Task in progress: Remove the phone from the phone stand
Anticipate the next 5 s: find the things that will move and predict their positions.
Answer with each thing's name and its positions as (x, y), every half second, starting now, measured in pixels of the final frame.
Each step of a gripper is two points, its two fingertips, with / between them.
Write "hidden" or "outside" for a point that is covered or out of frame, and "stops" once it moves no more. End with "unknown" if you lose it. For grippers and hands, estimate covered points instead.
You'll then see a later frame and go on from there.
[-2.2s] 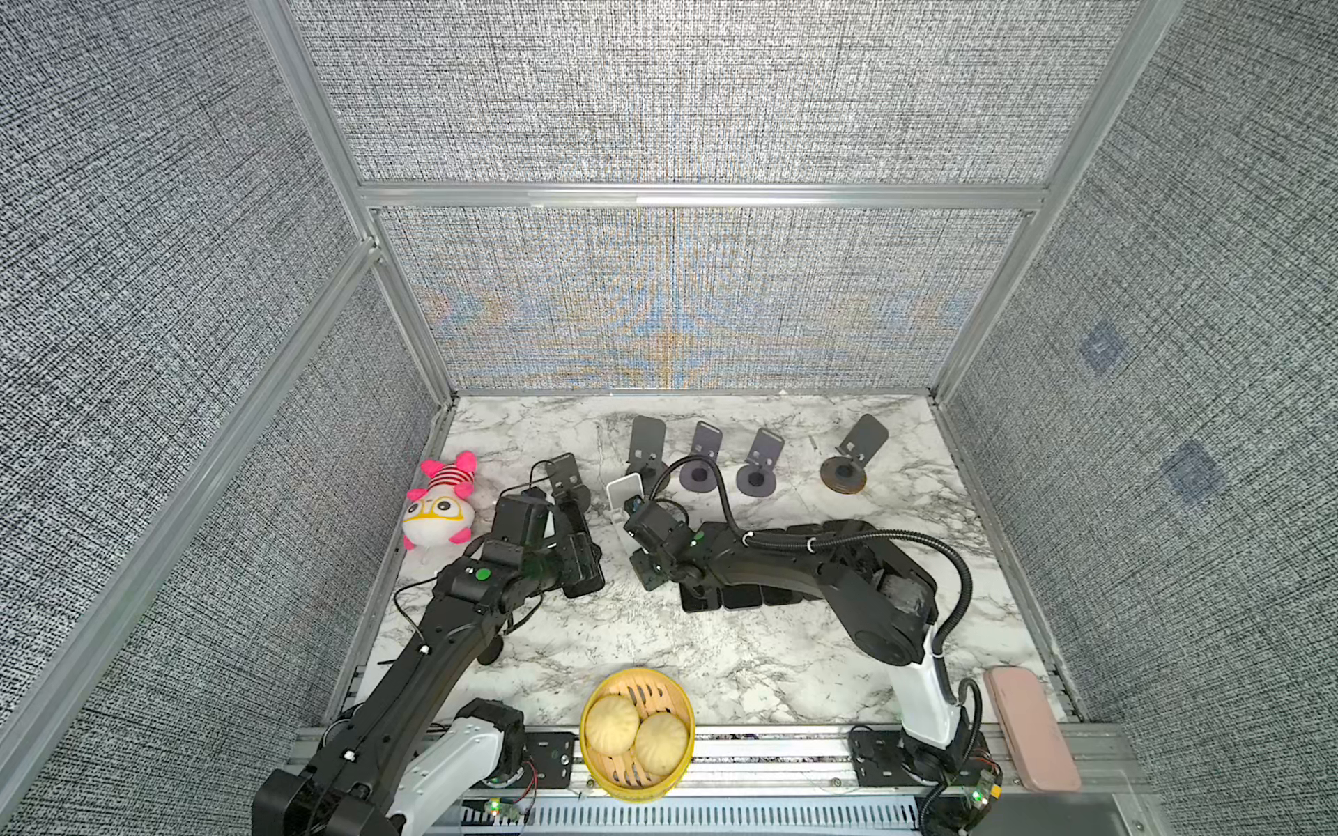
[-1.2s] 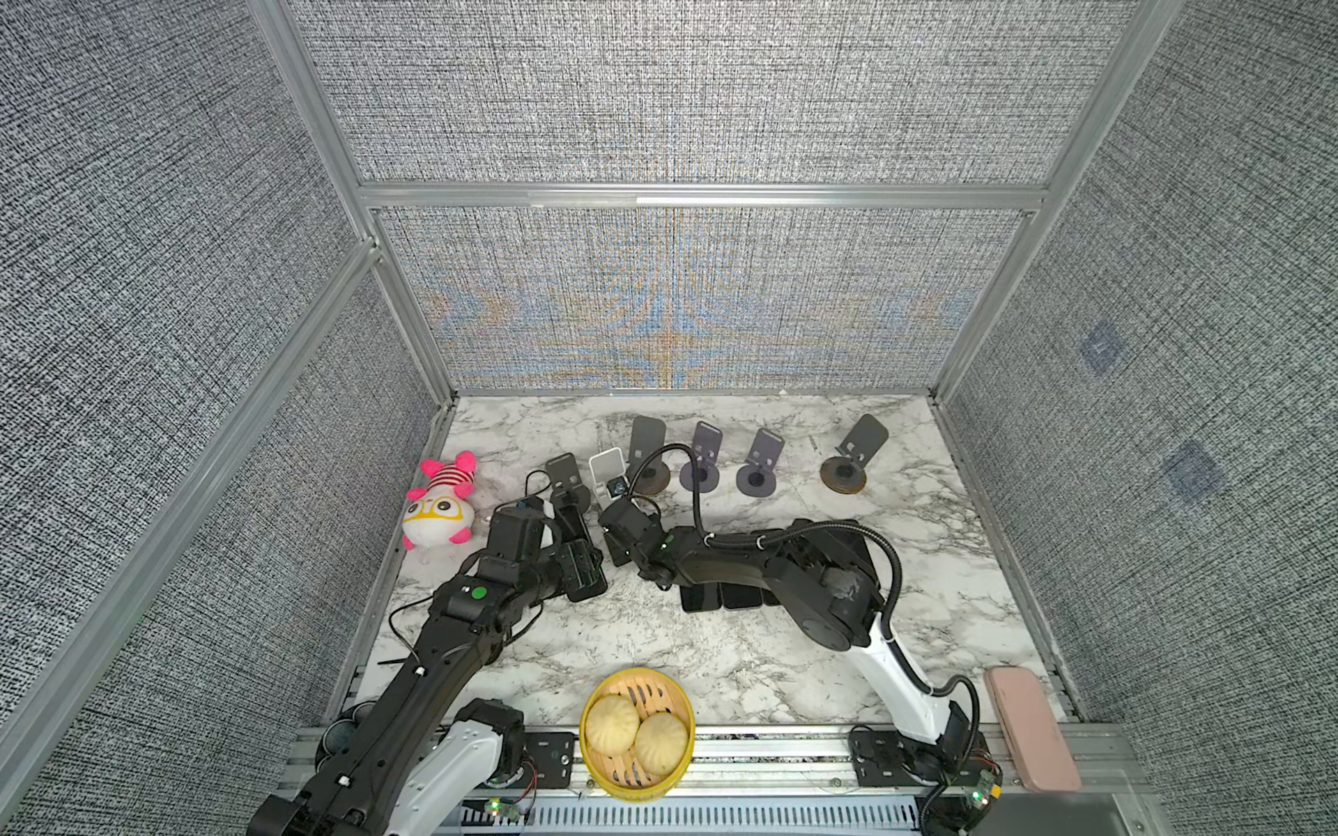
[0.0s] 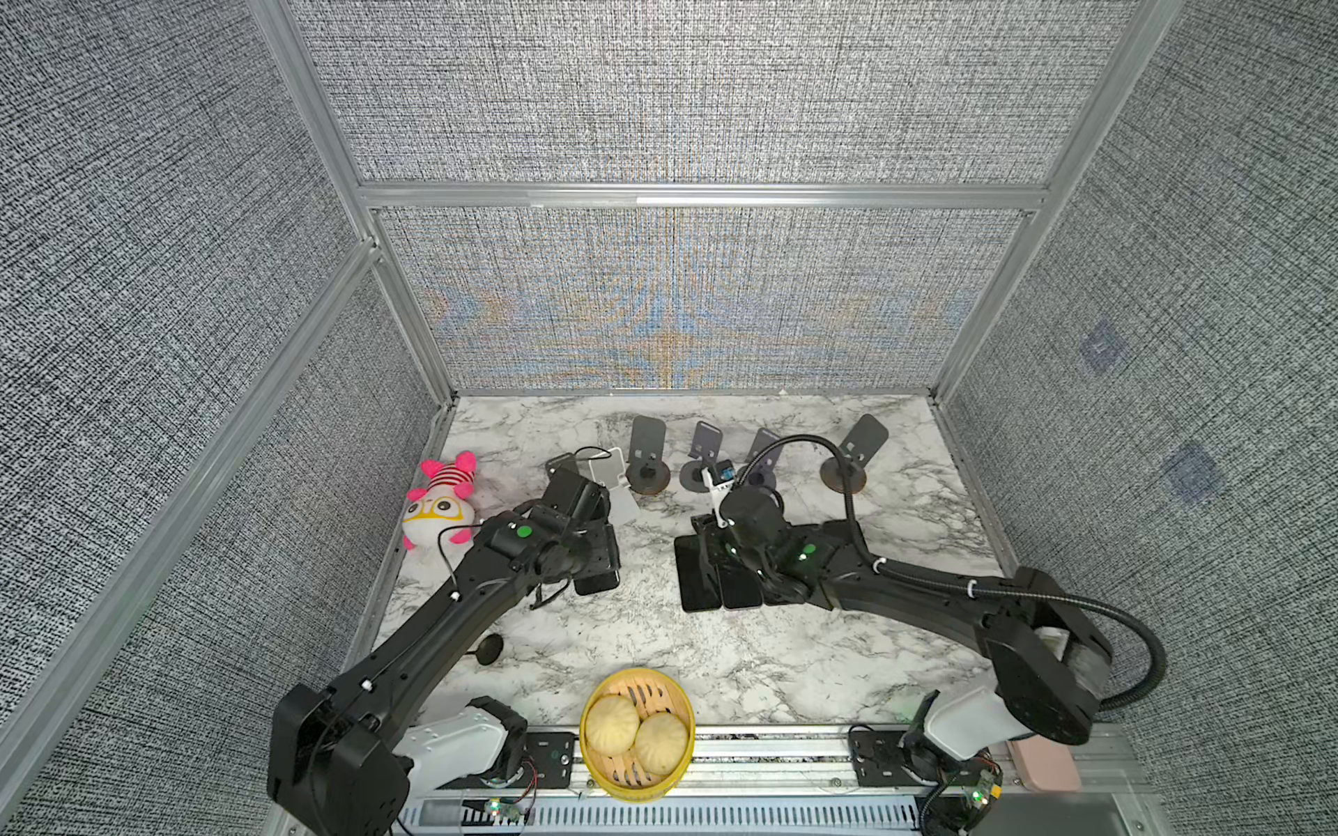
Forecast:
black phone: (594, 554) (629, 551) (656, 558) (655, 571) stops
robot's left gripper: (574, 561)/(614, 552) (617, 553)/(656, 550) (638, 569)/(675, 566) (637, 584)/(674, 579) (642, 587)/(678, 581) (642, 588)/(678, 582) (642, 588)/(679, 583) (641, 589)/(682, 583) (642, 585)/(680, 581) (641, 586)/(677, 582) (624, 581)/(669, 580)
robot's right gripper: (692, 520)/(711, 513) (762, 547)/(782, 545) (786, 553)/(806, 553) stops

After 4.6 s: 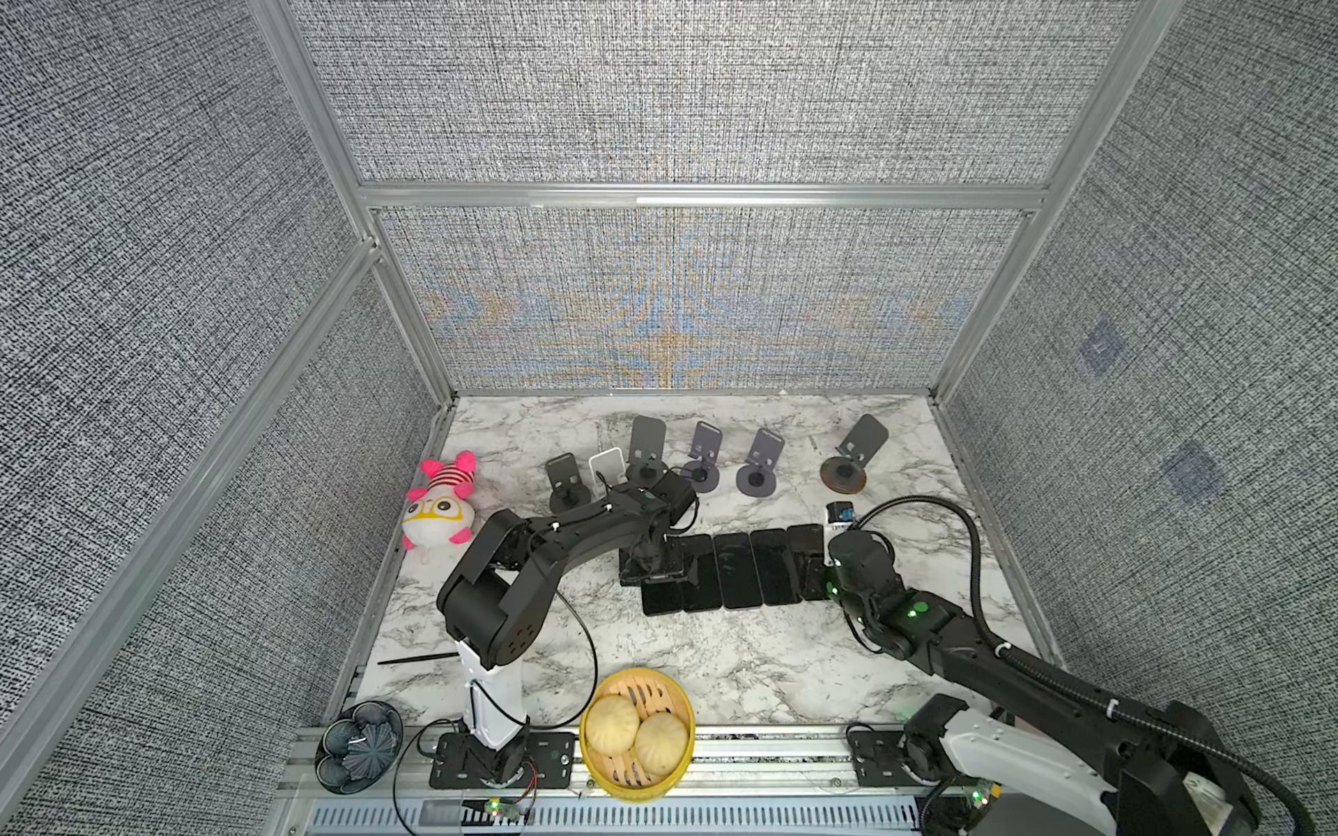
robot's left gripper: (640, 585)/(677, 581) (625, 577)/(671, 575) (636, 565)/(688, 567) (625, 579)/(677, 584) (629, 550)/(683, 552) (544, 511)/(603, 511) (454, 543)/(511, 524) (440, 548)/(495, 526) (450, 517)/(503, 498) (469, 506)/(522, 494) (478, 511)/(531, 501)
robot's right gripper: (795, 555)/(814, 554) (797, 555)/(816, 554) (798, 557)/(817, 556) (798, 557)/(817, 557) (802, 547)/(822, 547) (836, 522)/(891, 526) (869, 535)/(926, 544) (863, 521)/(918, 528) (852, 512)/(905, 515) stops

